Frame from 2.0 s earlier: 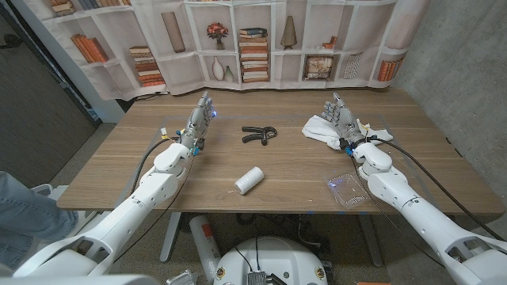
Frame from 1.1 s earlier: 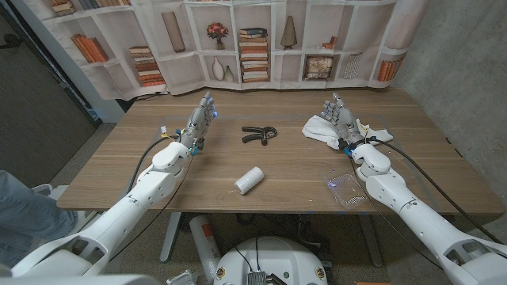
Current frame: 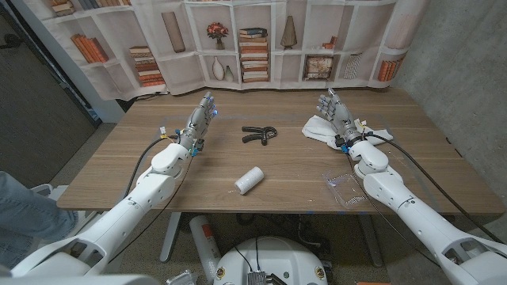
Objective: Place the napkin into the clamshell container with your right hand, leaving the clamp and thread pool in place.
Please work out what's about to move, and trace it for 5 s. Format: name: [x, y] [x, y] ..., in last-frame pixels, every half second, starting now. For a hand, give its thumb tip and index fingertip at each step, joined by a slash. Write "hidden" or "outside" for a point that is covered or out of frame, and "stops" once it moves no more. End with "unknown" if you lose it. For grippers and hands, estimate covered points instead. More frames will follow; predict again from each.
left robot hand: [208, 92]/[212, 98] [209, 93]/[213, 98] [211, 92]/[214, 97] [212, 91]/[215, 97] [214, 90]/[217, 96] [215, 89]/[218, 95] [216, 89]/[219, 93] stops
right robot hand: [330, 89]/[321, 97] [328, 88]/[320, 95] [329, 86]/[320, 93] [330, 85]/[321, 90] [330, 83]/[320, 90] [328, 83]/[318, 91] [328, 84]/[319, 91] [329, 85]/[324, 90] [331, 86]/[328, 90] [333, 87]/[332, 90] [333, 89]/[335, 89]

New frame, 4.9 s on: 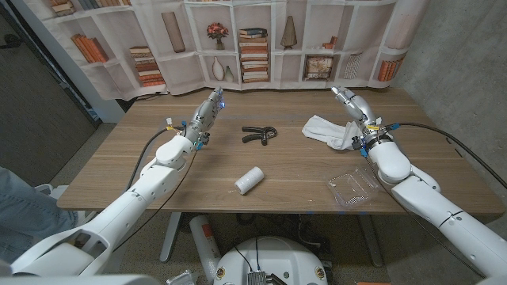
right robot hand: [333, 89]/[335, 89] [332, 89]/[336, 88] [331, 90]/[338, 88] [331, 92]/[340, 88] [332, 94]/[342, 89] [333, 97]/[343, 89] [331, 100]/[343, 91] [331, 103]/[342, 94] [330, 107]/[342, 97] [330, 111]/[341, 101] [330, 114]/[341, 104]

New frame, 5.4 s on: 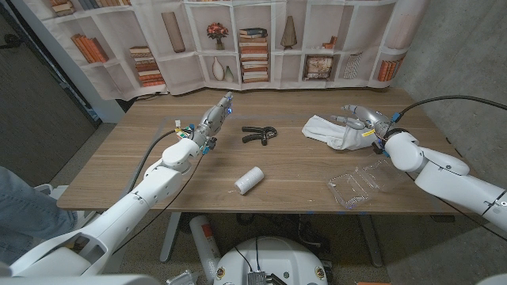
right robot hand: [330, 117]/[341, 107] [330, 120]/[343, 107] [330, 125]/[344, 108] [331, 129]/[344, 110] [331, 132]/[343, 113] [331, 135]/[343, 116] [332, 137]/[344, 119] [332, 138]/[345, 121] [333, 140]/[346, 124] [334, 142]/[347, 128] [336, 143]/[347, 132]

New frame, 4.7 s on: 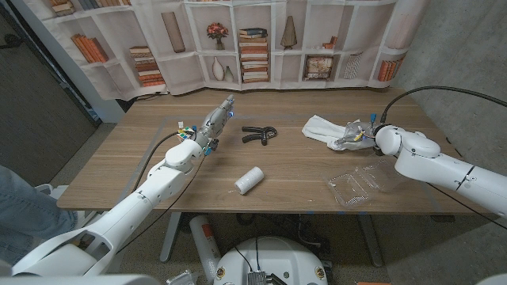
right robot hand: [335, 142]/[347, 130] [336, 143]/[347, 133] [337, 144]/[347, 135] [339, 145]/[347, 138] [340, 144]/[347, 138] [342, 143]/[347, 138] [344, 141]/[347, 137] [344, 136]/[348, 132] [346, 131]/[349, 127] [348, 126]/[351, 122] [349, 123]/[353, 119]

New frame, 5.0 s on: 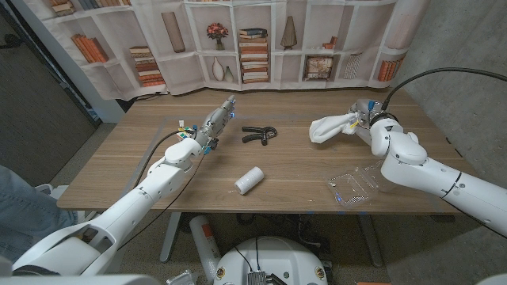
white cloth napkin: [345, 129] [347, 127] [347, 124] [347, 122] [348, 120] [348, 118] [346, 116] [345, 115] [346, 115] [348, 116] [350, 119]
right robot hand: [349, 123]/[353, 119] [350, 119]/[354, 115] [351, 116]/[354, 112] [351, 113]/[355, 109] [353, 110]/[357, 106] [354, 107]/[357, 103] [354, 104]/[357, 100] [356, 103]/[357, 98] [358, 103]/[359, 98] [362, 105]/[362, 100] [366, 107]/[365, 101]

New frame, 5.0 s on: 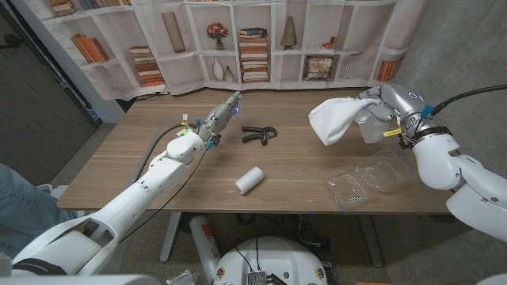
white cloth napkin: [350, 119] [353, 121] [357, 123] [360, 125] [364, 131] [367, 135] [369, 140] [371, 144] [373, 148] [374, 151] [375, 154]
left robot hand: [238, 91]/[240, 96] [238, 91]/[240, 96] [238, 91]/[241, 95] [239, 90]/[242, 94] [241, 90]/[243, 95] [244, 90]/[246, 95] [247, 90]/[248, 95] stops
right robot hand: [366, 107]/[365, 101] [370, 109]/[369, 103] [375, 111]/[374, 105] [379, 114]/[378, 108] [382, 120]/[381, 113] [386, 126]/[385, 119] [388, 131]/[388, 124] [390, 137]/[390, 130] [392, 141]/[392, 134] [393, 145]/[393, 137] [394, 147]/[394, 140]

